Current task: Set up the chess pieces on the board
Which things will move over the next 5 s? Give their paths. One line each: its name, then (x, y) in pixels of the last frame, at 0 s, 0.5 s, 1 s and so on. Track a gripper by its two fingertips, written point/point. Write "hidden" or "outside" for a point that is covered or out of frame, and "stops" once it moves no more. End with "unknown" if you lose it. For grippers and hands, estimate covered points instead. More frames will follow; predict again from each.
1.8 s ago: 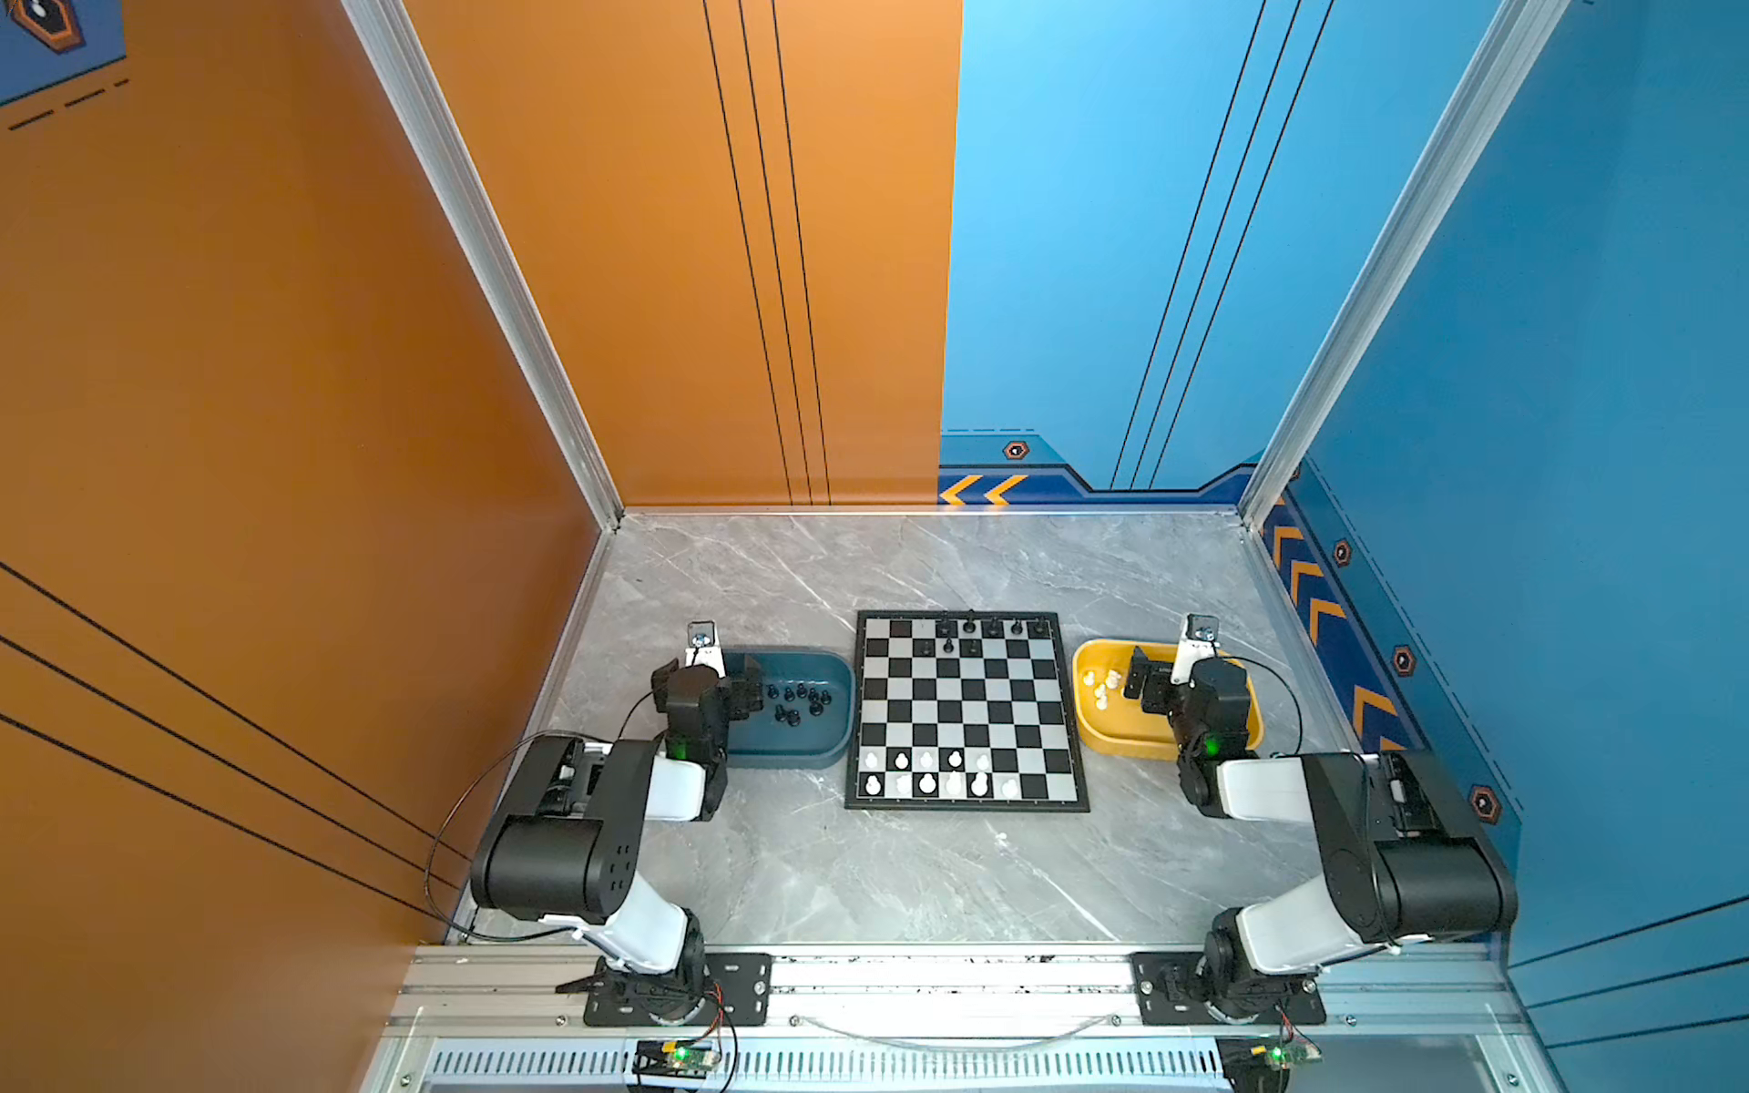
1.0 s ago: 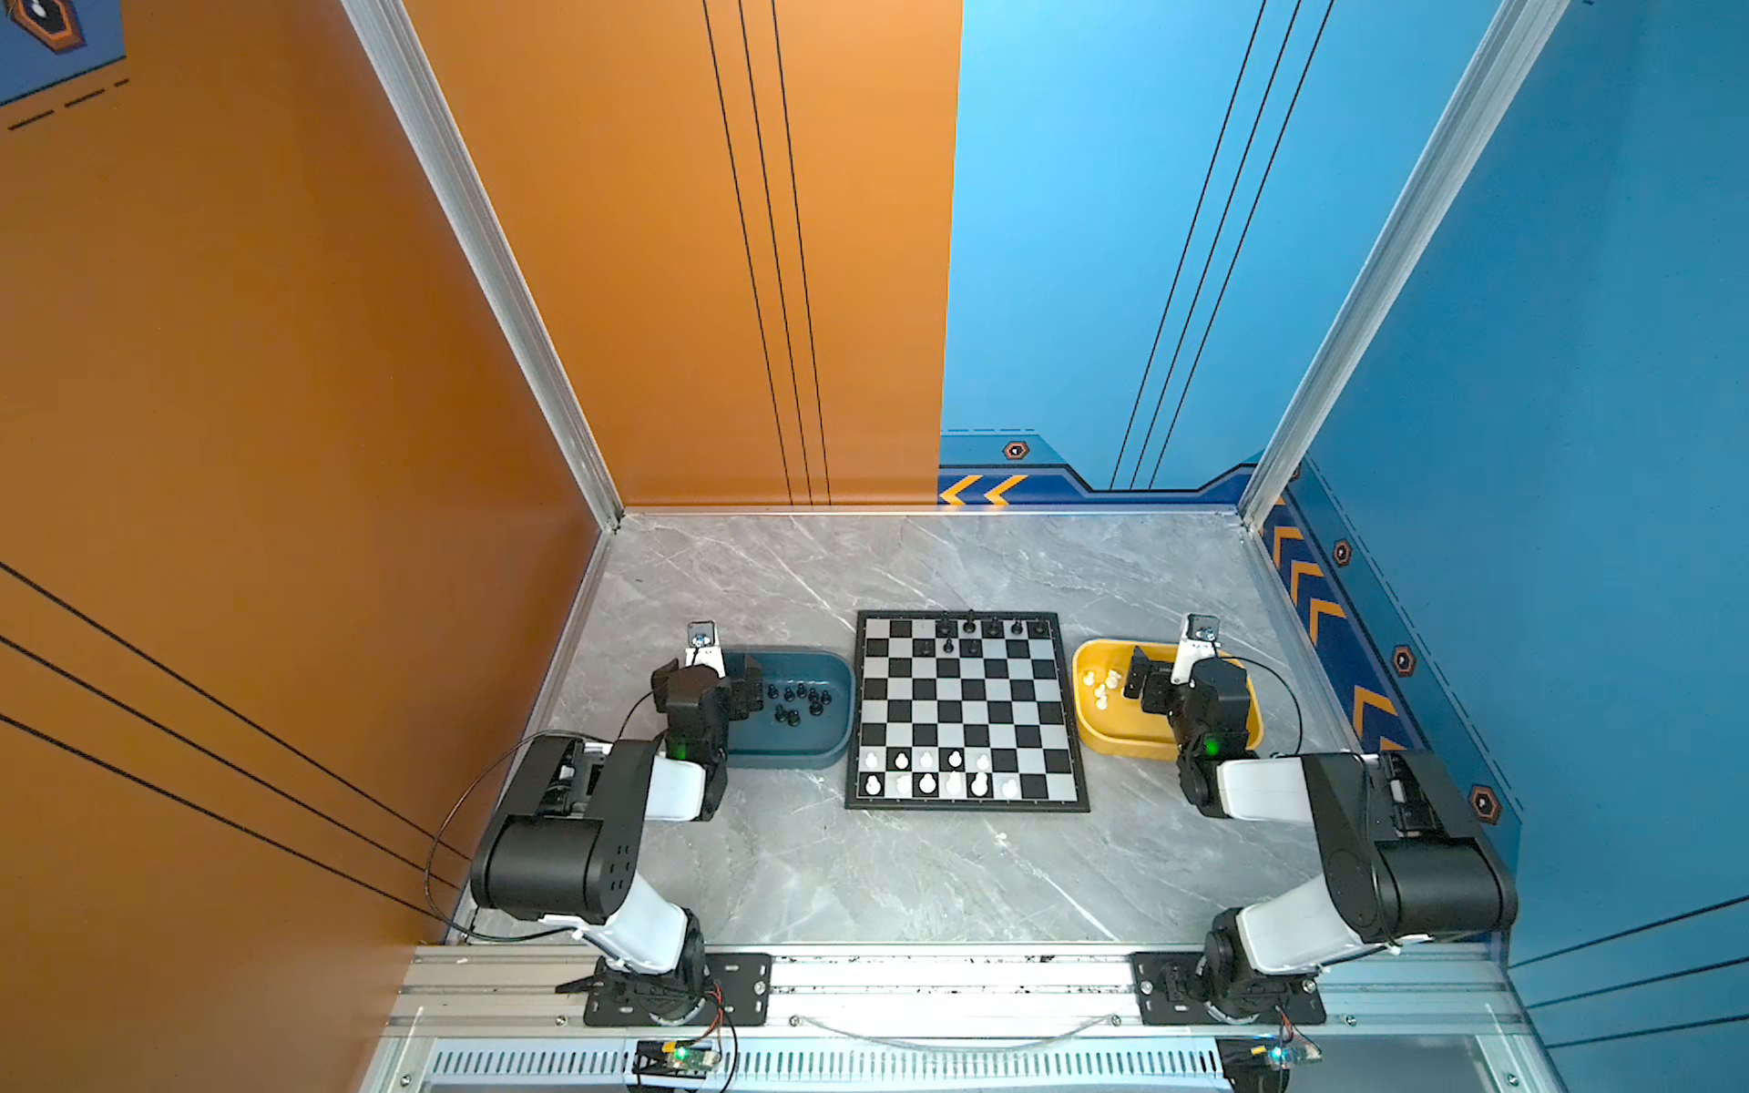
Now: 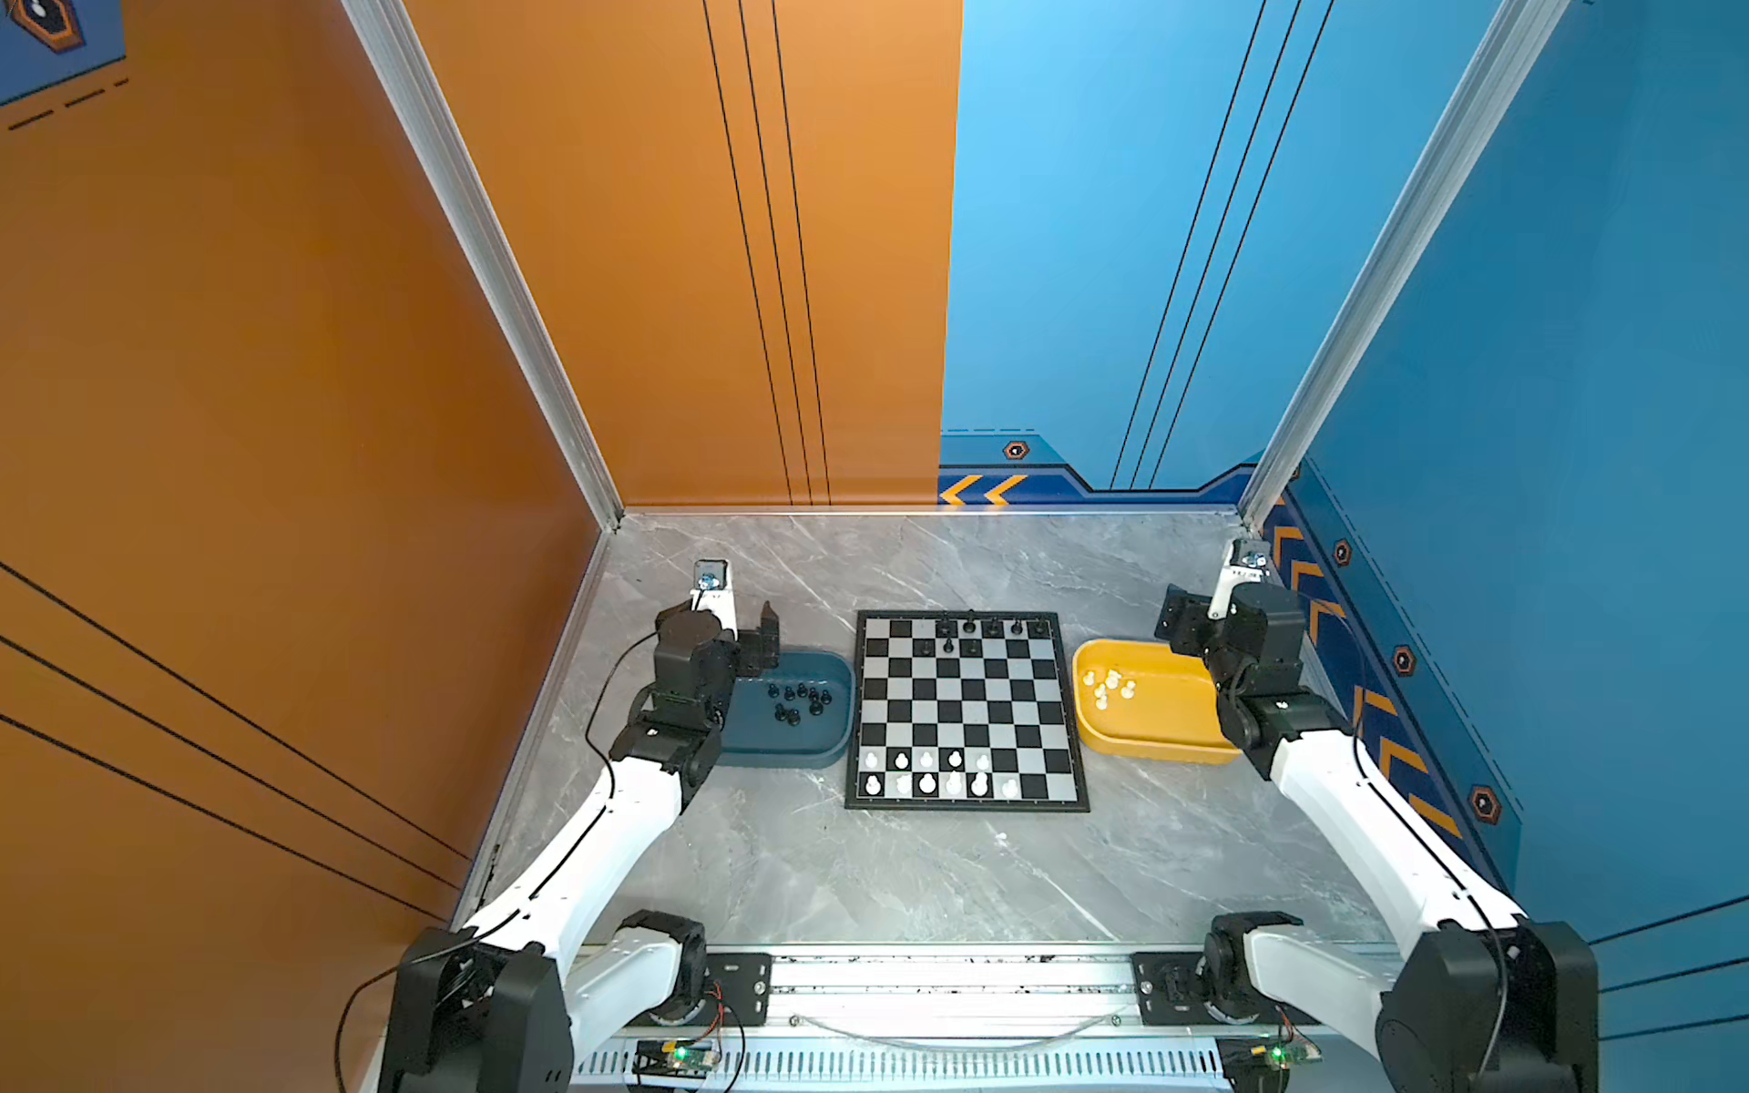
robot's left gripper: (697, 605)/(767, 607) (760, 593)/(827, 607) (804, 553)/(866, 567) (822, 553)/(883, 570) stops
robot's right gripper: (1170, 590)/(1236, 600) (1148, 638)/(1194, 645) (1119, 676)/(1147, 682) (1107, 682)/(1127, 687) (1087, 662)/(1101, 665) stops

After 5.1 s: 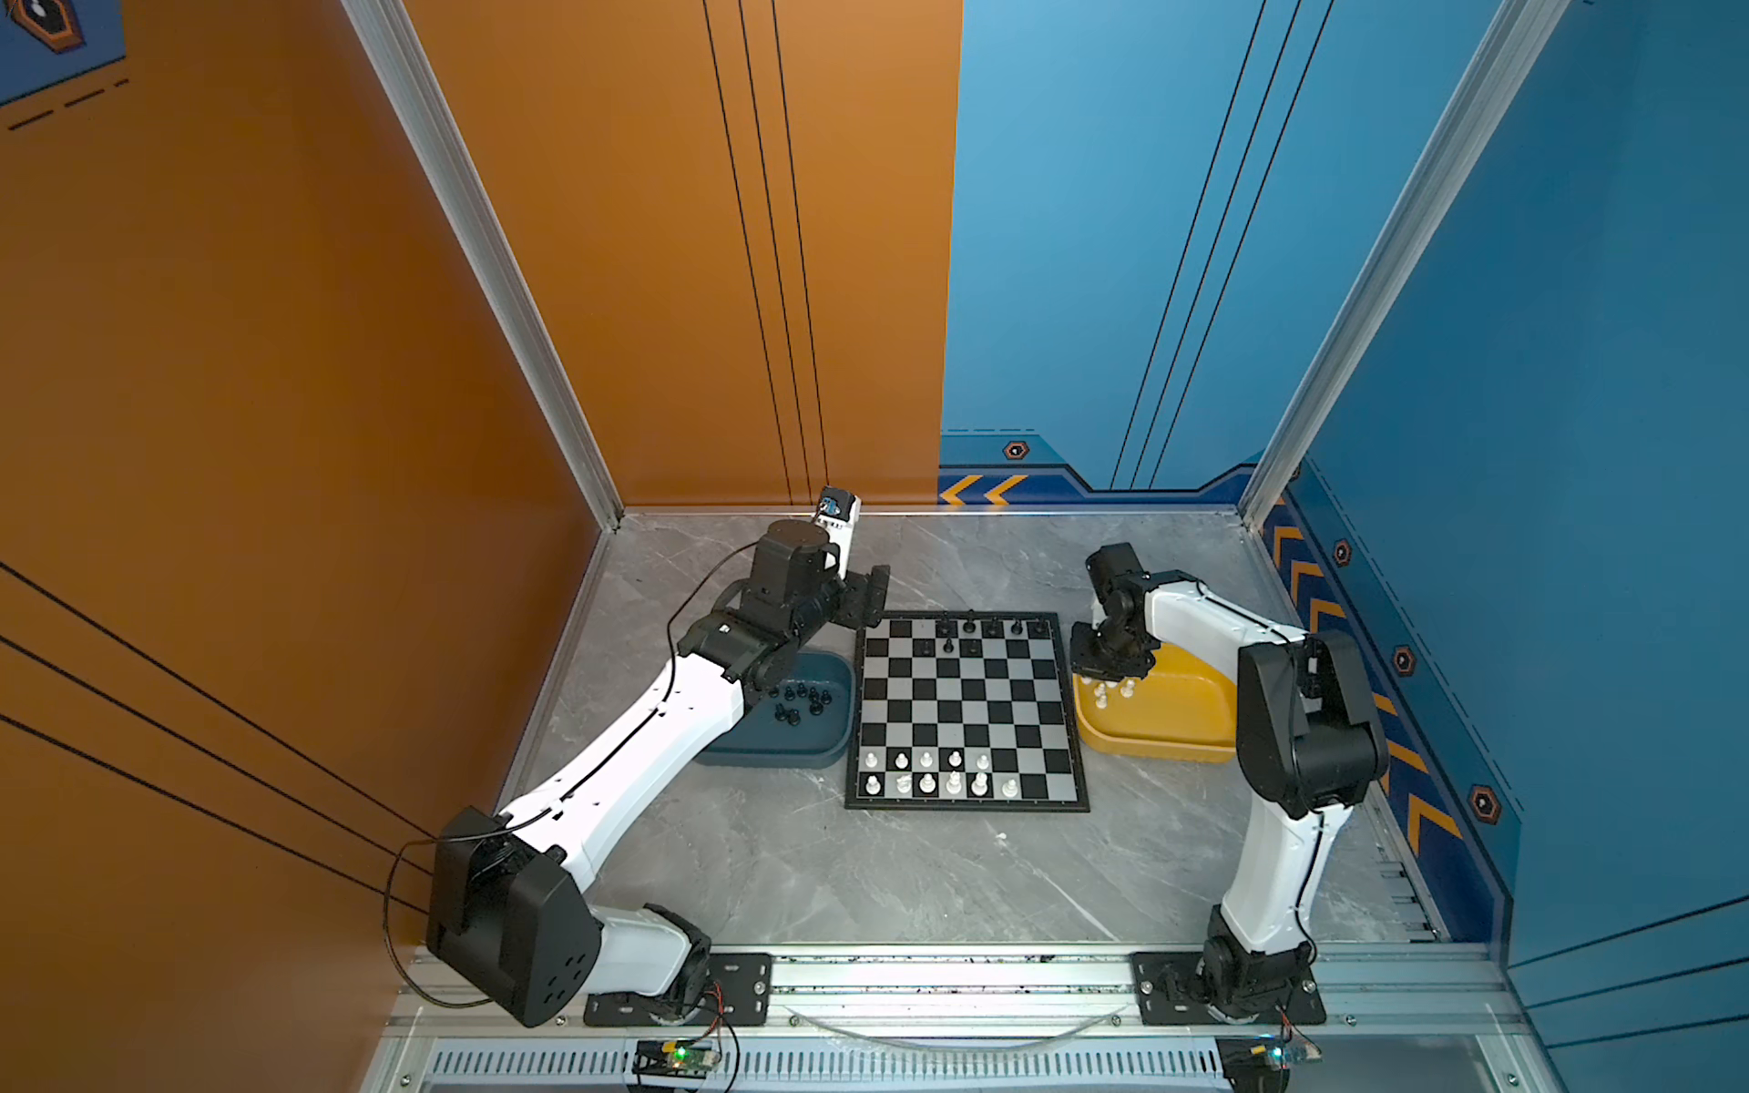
white chess pawn: (1088, 680) (1090, 675) hidden hidden hidden hidden hidden hidden hidden hidden (1006, 757)
robot's left gripper: (826, 554)/(888, 572) (825, 556)/(887, 574) (815, 561)/(878, 580) (814, 571)/(878, 592) (808, 587)/(871, 608) (805, 590)/(869, 611) (805, 589)/(869, 611) (811, 592)/(874, 614) (812, 593)/(874, 615) (807, 594)/(870, 616) (741, 627)/(793, 630)
robot's right gripper: (1085, 673)/(1090, 674) (1093, 670)/(1097, 670) (1089, 668)/(1094, 668) (1033, 713)/(1037, 712) (1001, 745)/(1005, 745) (1000, 753)/(1004, 752) (1000, 754)/(1005, 753) (1004, 756)/(1008, 755) (998, 761)/(1014, 758) (997, 730)/(1021, 728) (1017, 653)/(1040, 653)

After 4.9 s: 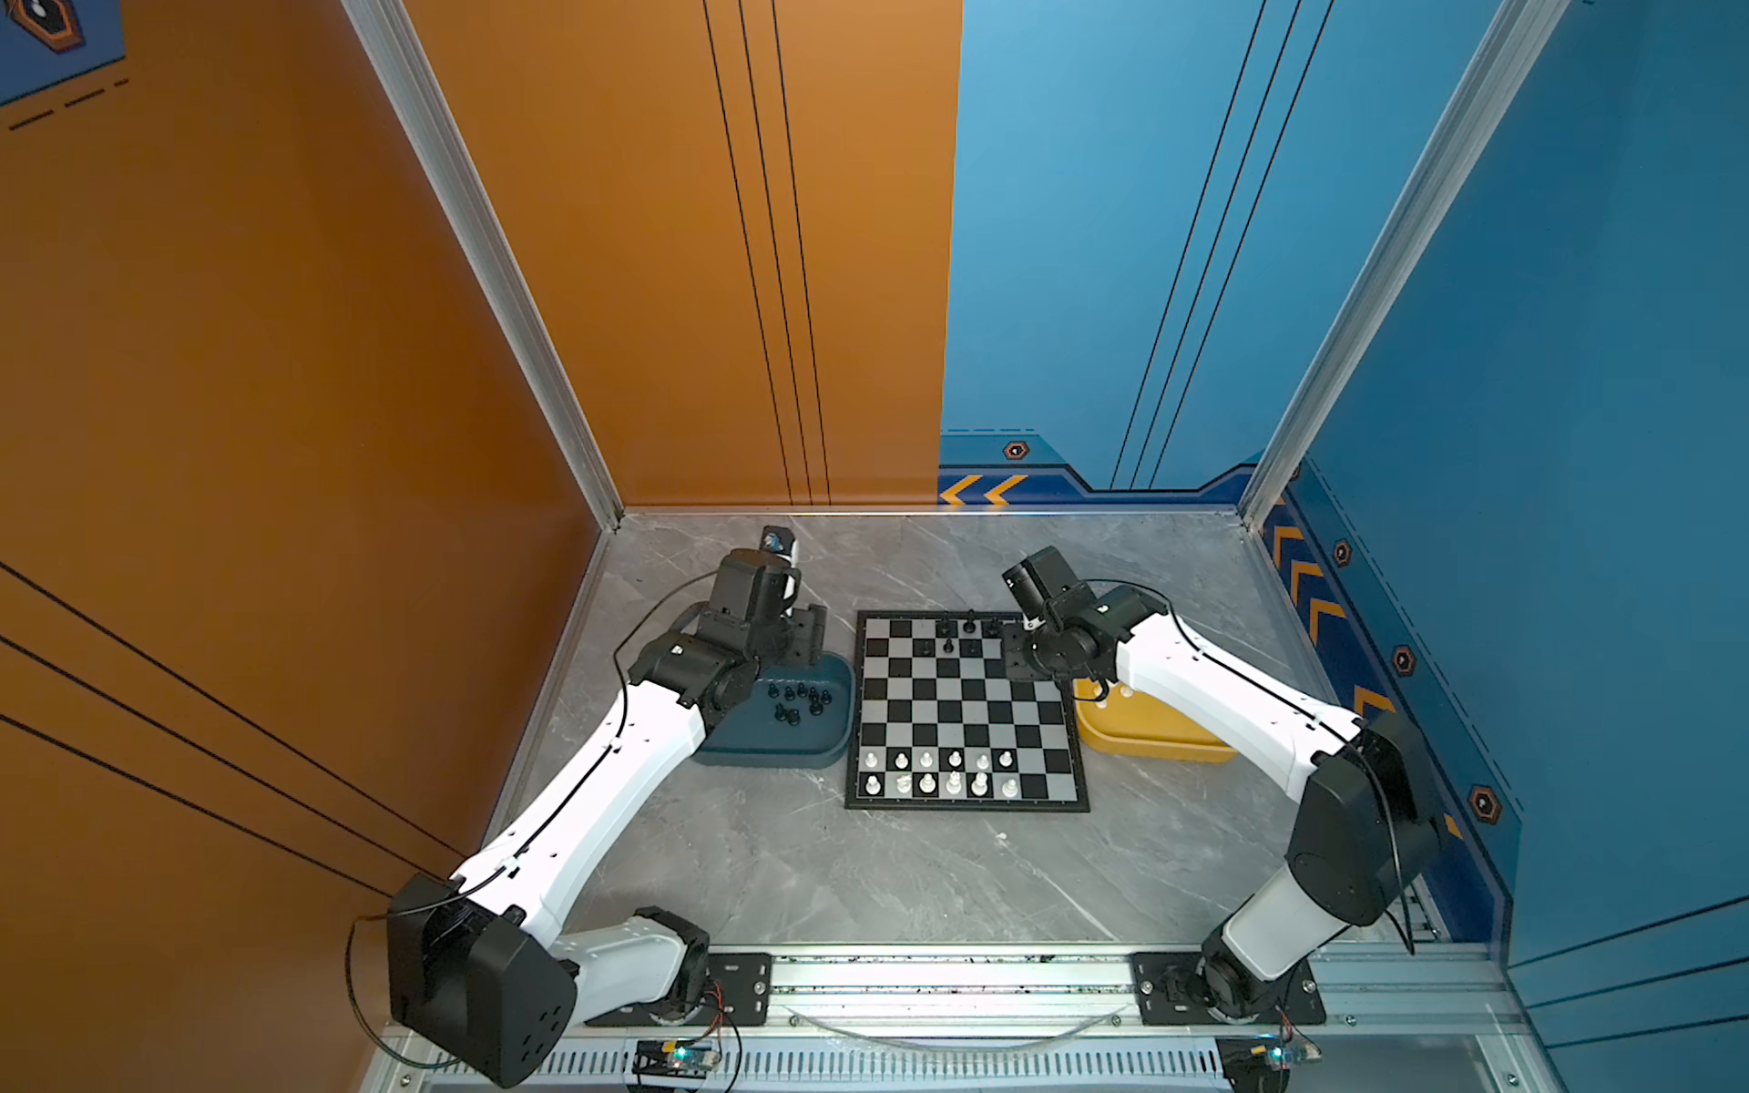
robot's left gripper: (762, 612)/(815, 620) (716, 665)/(756, 660) (747, 685)/(773, 682) (760, 692)/(777, 689) (765, 688)/(778, 686) (766, 688)/(777, 686) (769, 688)/(773, 687) (772, 686)/(775, 686) (772, 677)/(776, 677) (811, 612)/(815, 612) (885, 625)/(889, 626)

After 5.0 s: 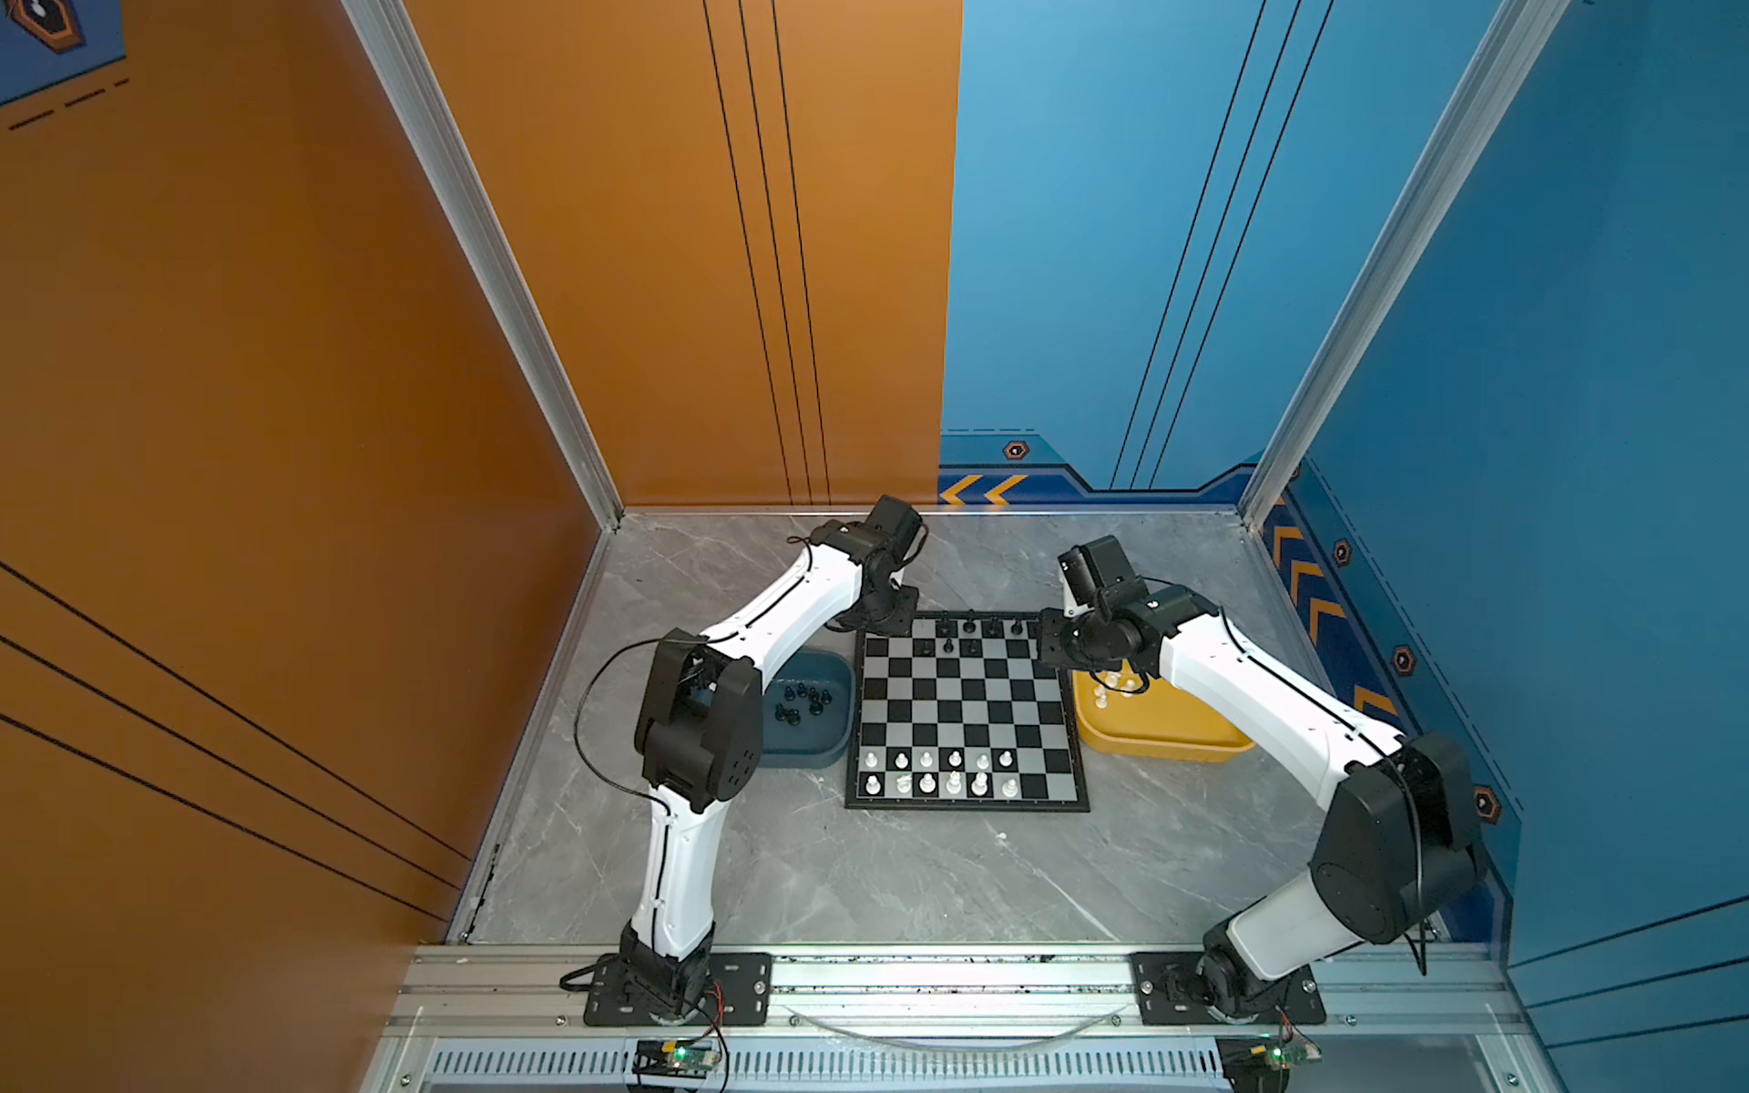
robot's left gripper: (886, 627)/(890, 628) (904, 637)/(907, 638) (905, 640)/(909, 641) (902, 643)/(906, 644) (902, 642)/(906, 643) (898, 642)/(911, 645) (896, 643)/(911, 647) (893, 602)/(910, 606) (792, 616)/(813, 618) (785, 650)/(803, 650) (819, 678)/(833, 678)

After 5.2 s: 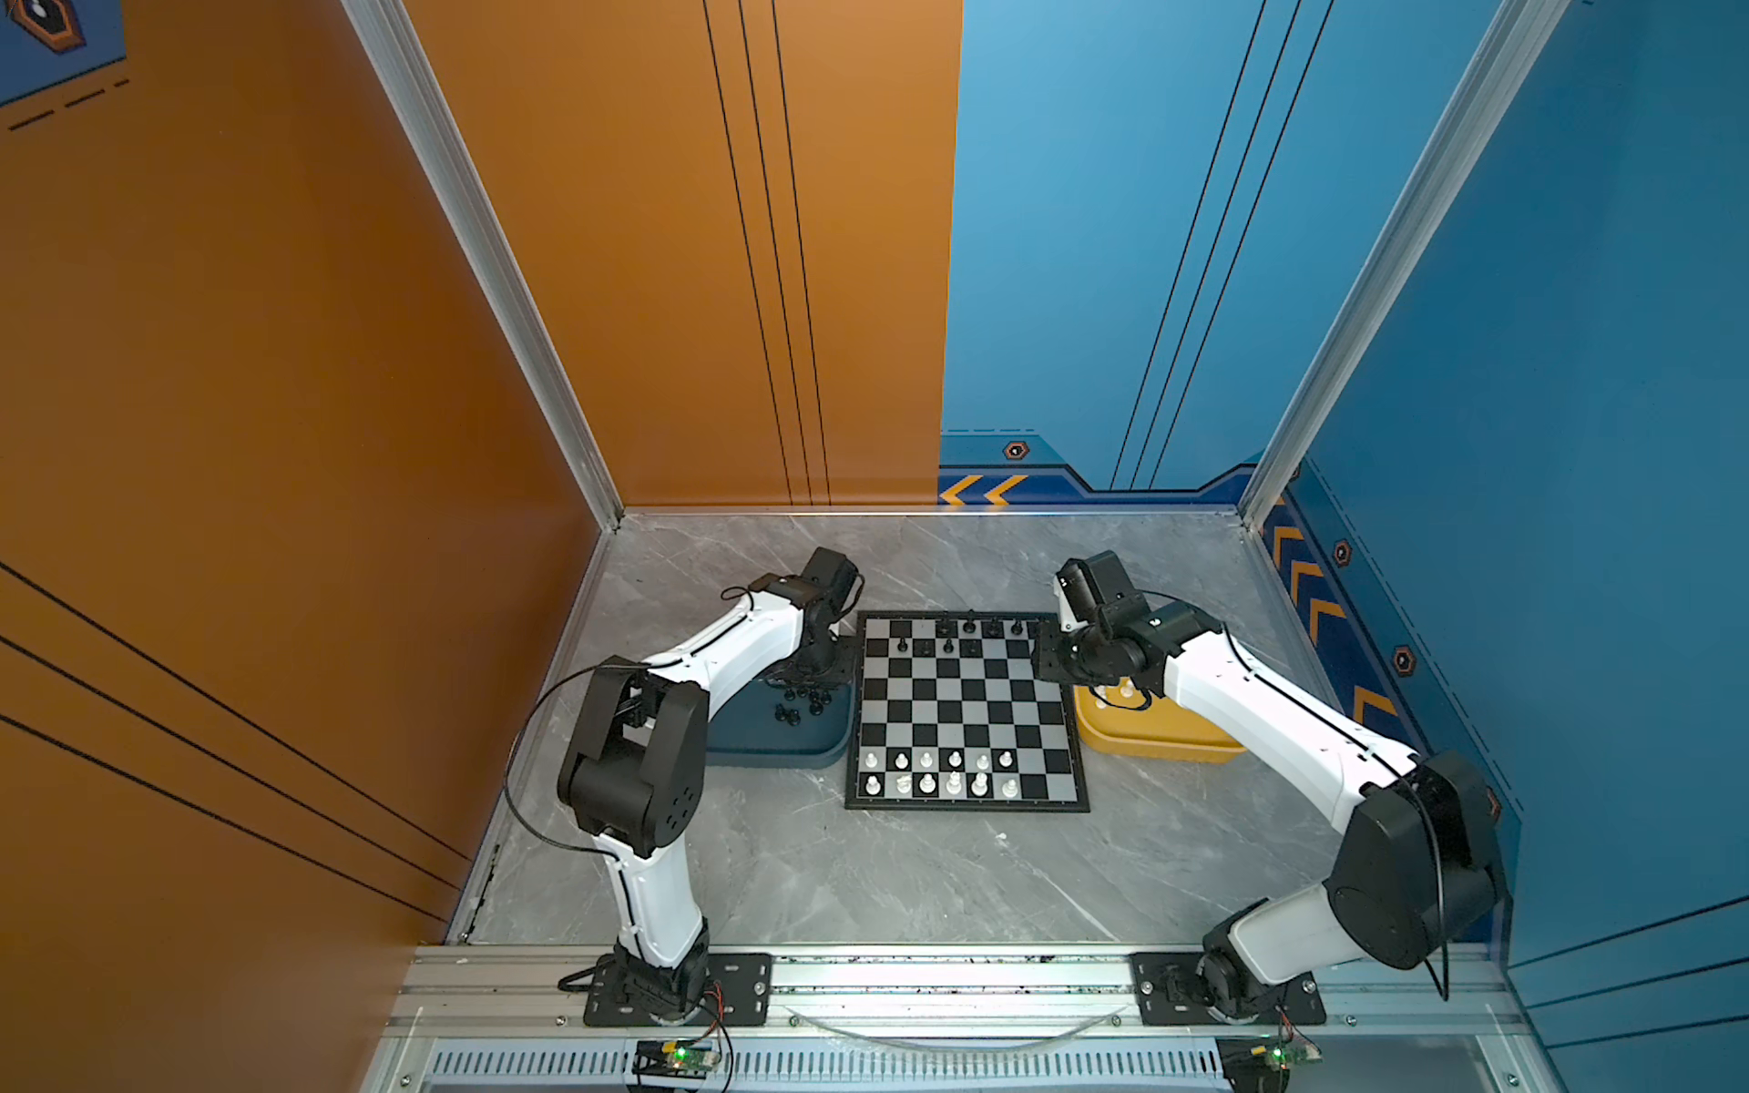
black chess pawn: (790, 691) (790, 691) (790, 691) (790, 691) (790, 691) hidden hidden hidden hidden hidden (878, 643)
robot's left gripper: (820, 681)/(833, 682) (796, 679)/(811, 679) (784, 683)/(799, 683) (783, 683)/(795, 683) (784, 691)/(795, 691) (788, 694)/(793, 694) (789, 685)/(793, 685) (821, 634)/(825, 634) (874, 631)/(878, 632) stops

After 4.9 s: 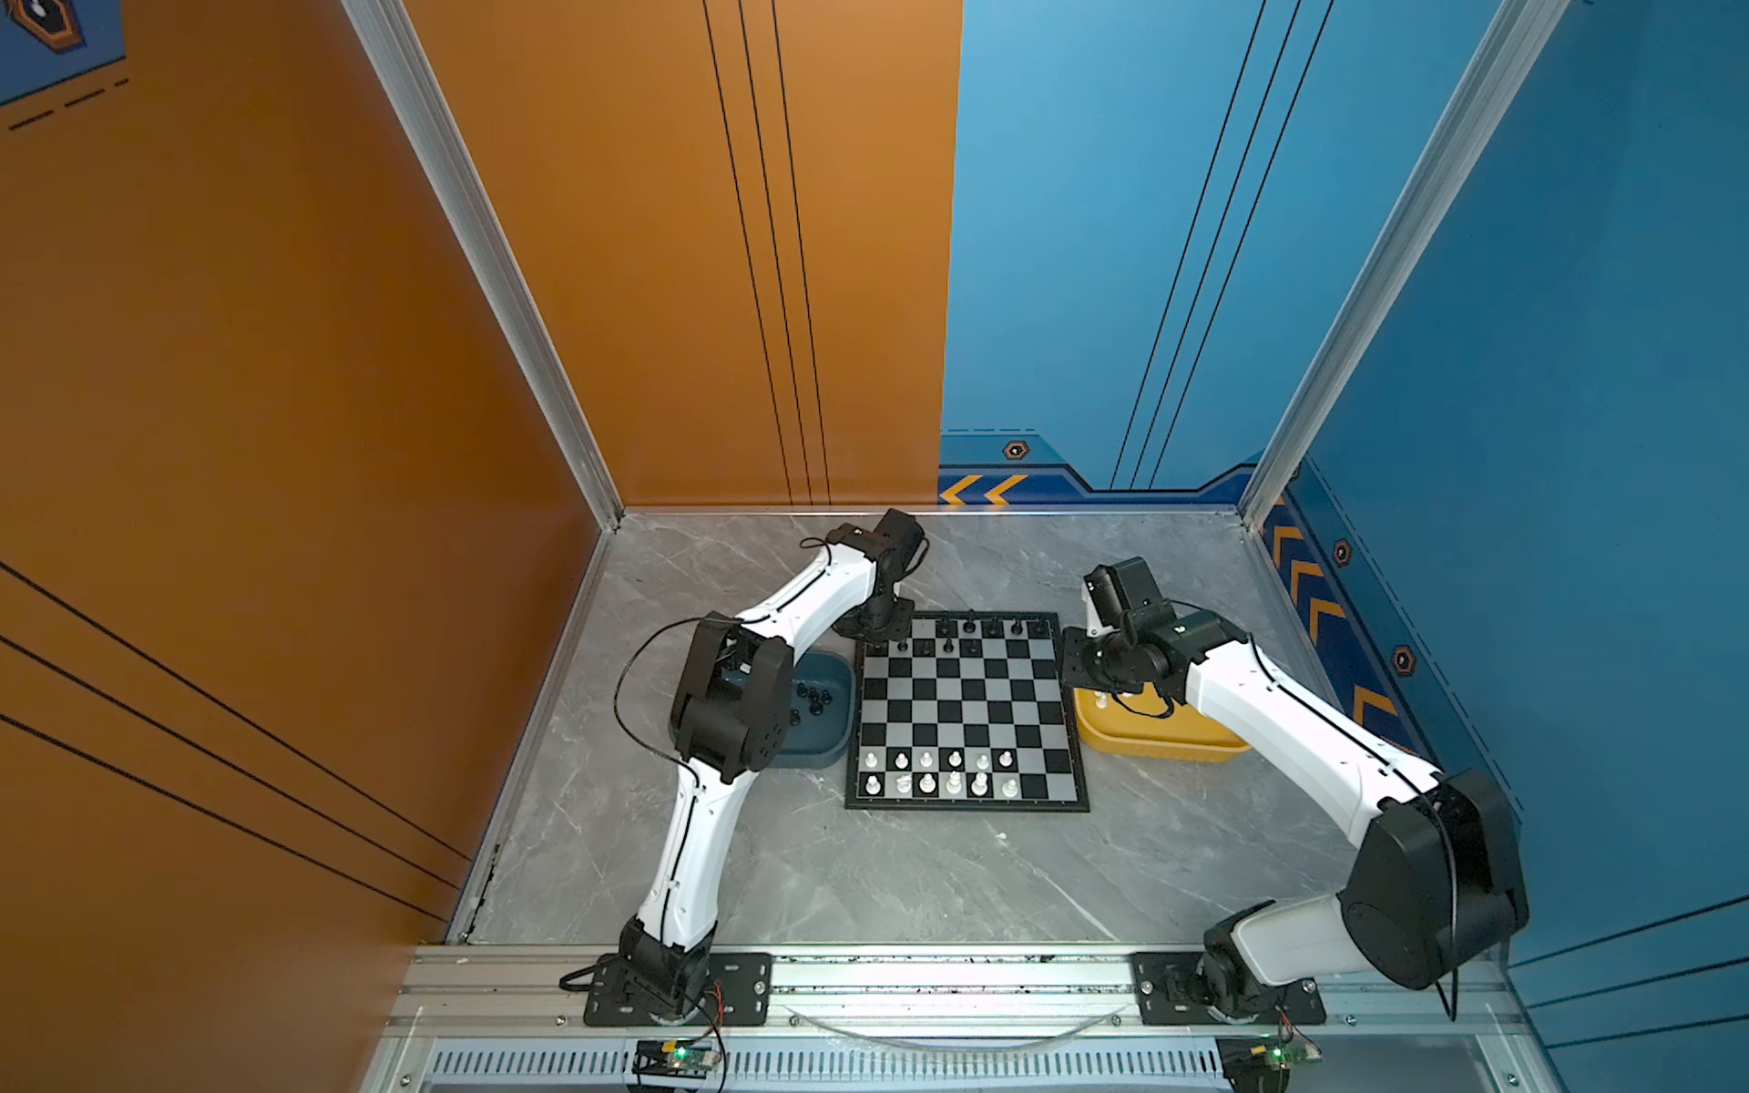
robot's left gripper: (875, 641)/(879, 642) (875, 644)/(879, 644) (872, 646)/(883, 648) (869, 647)/(886, 650) (866, 608)/(886, 612) (828, 585)/(851, 588) (783, 590)/(815, 591) (784, 563)/(816, 563) stops
robot's right gripper: (1057, 664)/(1077, 668) (1057, 664)/(1076, 668) (1056, 665)/(1076, 668) (1056, 665)/(1076, 668) (1058, 660)/(1078, 664) (1085, 648)/(1108, 654) (1124, 652)/(1147, 658) (1115, 677)/(1136, 682) (1104, 669)/(1123, 672) stops

